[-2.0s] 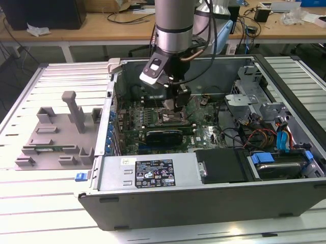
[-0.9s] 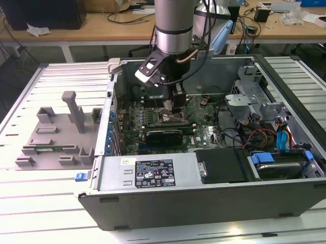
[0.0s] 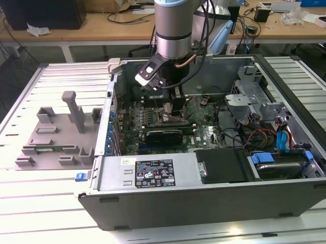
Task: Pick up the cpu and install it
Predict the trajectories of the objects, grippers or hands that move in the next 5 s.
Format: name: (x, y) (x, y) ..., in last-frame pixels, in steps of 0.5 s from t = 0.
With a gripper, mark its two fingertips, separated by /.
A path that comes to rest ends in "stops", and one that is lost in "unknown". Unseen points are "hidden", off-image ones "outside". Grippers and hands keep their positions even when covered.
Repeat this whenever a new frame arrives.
gripper: (175, 115)/(173, 104) (175, 116)/(173, 105) (175, 115)/(173, 105) (174, 117)/(172, 107) (174, 117)/(172, 107) (174, 118)/(172, 108) (174, 119)/(172, 109) (173, 120)/(171, 110) stops

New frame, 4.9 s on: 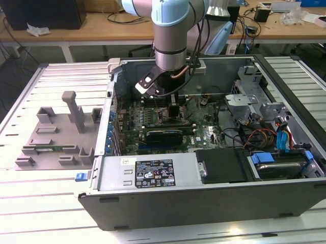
gripper: (172, 121)/(171, 111) (172, 121)/(171, 111) (173, 122)/(171, 110) (173, 122)/(171, 110) (173, 122)/(171, 110) (173, 121)/(171, 109) (173, 118)/(171, 108) (172, 115)/(172, 111) stops

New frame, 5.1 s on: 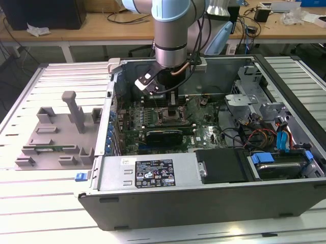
gripper: (172, 114)/(172, 114) (172, 115)/(172, 115) (172, 115)/(172, 115) (172, 115)/(172, 115) (172, 115)/(172, 115) (172, 111)/(172, 111) (172, 106)/(172, 106) (173, 101)/(173, 101) stops

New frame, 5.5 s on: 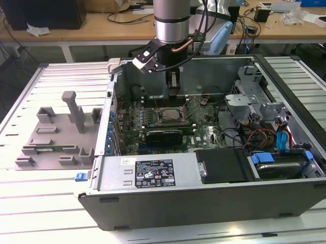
gripper: (173, 100)/(173, 100) (173, 100)/(173, 99) (173, 93)/(173, 93) (174, 91)/(174, 91) (175, 91)/(175, 91) (179, 91)/(179, 91) (180, 91)/(180, 91) (183, 91)/(183, 91) (187, 91)/(187, 91) (191, 91)/(191, 91) (194, 92)/(194, 92)

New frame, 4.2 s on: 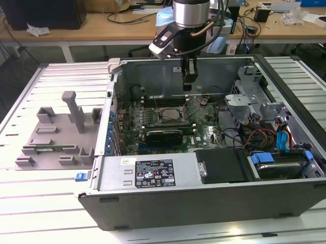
gripper: (188, 91)/(188, 91) (193, 92)/(193, 92) (194, 92)/(194, 92) (198, 93)/(198, 93) (200, 94)/(200, 94) (202, 96)/(202, 96) (204, 99)/(204, 99) (206, 101)/(206, 101) (206, 104)/(206, 103) (205, 106)/(205, 106) (205, 107)/(205, 107)

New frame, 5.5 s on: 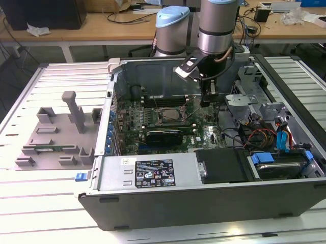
metal CPU socket retention plate: (192, 108) (189, 107) (185, 106) (180, 107) (177, 109) (175, 111) (173, 113) stops
gripper: (205, 107)/(205, 107) (201, 107)/(201, 107) (195, 107)/(195, 107) (187, 107)/(187, 107) (182, 108)/(182, 107) (182, 108)/(182, 108) (176, 110)/(176, 110) stops

